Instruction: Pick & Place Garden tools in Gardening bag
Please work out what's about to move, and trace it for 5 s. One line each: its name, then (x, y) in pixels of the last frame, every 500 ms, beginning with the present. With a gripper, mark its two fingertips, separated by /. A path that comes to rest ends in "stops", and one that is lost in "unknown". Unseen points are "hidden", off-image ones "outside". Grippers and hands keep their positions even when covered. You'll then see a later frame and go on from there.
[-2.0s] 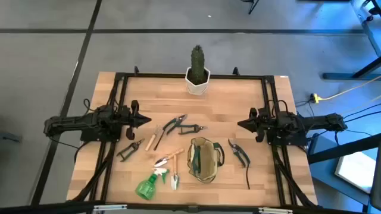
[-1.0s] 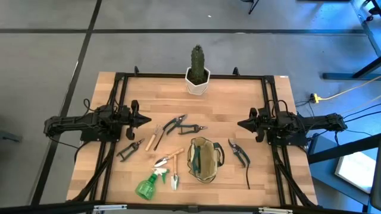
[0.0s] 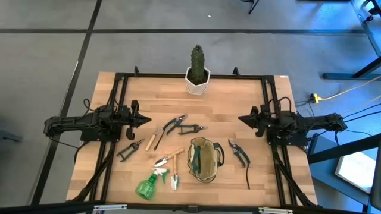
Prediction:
robot's left gripper: (152, 120)/(152, 120) (139, 103)/(139, 103) (123, 92)/(123, 92) (140, 99)/(140, 100) (143, 103)/(143, 103) stops
robot's right gripper: (239, 117)/(239, 117) (255, 98)/(255, 98) (259, 97)/(259, 97) (242, 112)/(241, 111) (247, 158)/(250, 154) (249, 158)/(254, 153) (244, 158)/(250, 155) (244, 157)/(250, 154) (243, 158)/(248, 155) (244, 159)/(246, 157) (244, 160)/(246, 159)

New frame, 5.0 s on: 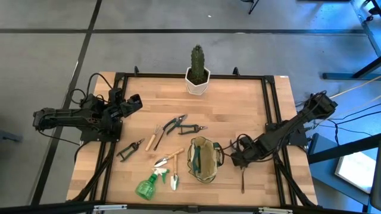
teal curved pruning shears: (238, 153) (245, 131) (233, 127) (217, 139) (202, 133) (197, 138) (198, 143) (198, 149) (200, 151) (201, 153) (202, 154)
robot's left gripper: (143, 106)/(143, 106) (144, 105)/(144, 105) (160, 119)/(160, 119) (167, 121)/(167, 121) (166, 135)/(166, 135) (160, 148)/(160, 148) (160, 149)/(160, 149) (160, 149)/(160, 149) (161, 141)/(161, 141) (161, 146)/(160, 146) (160, 149)/(160, 149)
robot's right gripper: (244, 160)/(246, 159) (248, 138)/(250, 138) (237, 135)/(239, 134) (226, 148)/(228, 147) (200, 139)/(202, 138) (205, 141)/(207, 140) (205, 150)/(207, 149) (208, 156)/(210, 155) (208, 157)/(210, 155) (212, 161)/(214, 160) (212, 162)/(214, 161)

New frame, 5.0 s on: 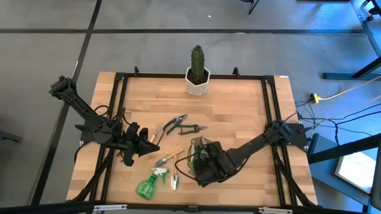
green gardening bag: (205, 159) (205, 159) (205, 159) (205, 158) (204, 158) (204, 156) (202, 154) (198, 152) (199, 151) (196, 153) (194, 155)
robot's right gripper: (212, 162)/(214, 161) (208, 166)/(210, 165) (210, 163)/(212, 162) (211, 159)/(213, 159) (211, 161)/(213, 160) (211, 157)/(213, 157) (205, 157)/(207, 156) (199, 158)/(201, 158) (204, 157)/(206, 156) (196, 158)/(198, 158) (196, 163)/(198, 162)

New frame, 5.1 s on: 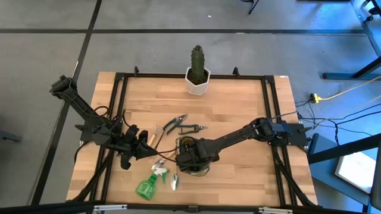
robot's right gripper: (197, 163)/(198, 162) (196, 163)/(199, 162) (192, 162)/(200, 160) (193, 157)/(201, 153) (191, 159)/(202, 153) (183, 153)/(195, 147) (186, 155)/(197, 149) (189, 151)/(196, 148) (185, 154)/(191, 151) (188, 155)/(194, 152) (185, 156)/(191, 153)

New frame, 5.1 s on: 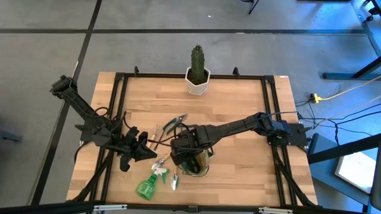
robot's left gripper: (157, 156)/(157, 156) (157, 156)/(157, 156) (158, 154)/(158, 155) (157, 155)/(157, 155) (155, 157)/(155, 157) (155, 156)/(155, 156) (159, 150)/(159, 150) (167, 138)/(167, 138) (174, 120)/(174, 120) (178, 116)/(178, 116) (178, 105)/(178, 105)
robot's right gripper: (184, 156)/(191, 153) (182, 156)/(194, 150) (181, 158)/(195, 151) (176, 161)/(190, 154) (174, 161)/(188, 153) (173, 159)/(186, 150) (177, 166)/(187, 156) (185, 166)/(185, 166) (206, 154)/(206, 154) (208, 147)/(208, 147) (203, 126)/(203, 126)

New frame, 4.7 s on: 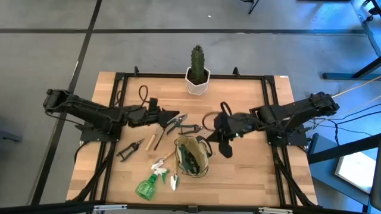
teal straight pruning shears: (175, 123) (175, 123) (175, 123) (175, 123) (175, 123) (176, 123) (177, 123) (178, 122) (179, 123) (179, 122) (177, 110)
robot's left gripper: (180, 112)/(180, 112) (173, 105)/(173, 105) (170, 120)/(171, 120) (167, 118)/(169, 120) (169, 120)/(172, 123) (170, 125)/(172, 127) (173, 121)/(175, 124) (174, 122)/(176, 124) (175, 124)/(176, 127) (174, 126)/(175, 127) (175, 108)/(176, 109)
robot's right gripper: (206, 139)/(206, 139) (200, 120)/(200, 120) (197, 121)/(197, 121) (200, 121)/(200, 121) (201, 125)/(201, 125) (202, 126)/(202, 126) (202, 127)/(202, 127) (202, 129)/(202, 129) (202, 128)/(202, 128) (203, 130)/(203, 130) (206, 138)/(206, 138)

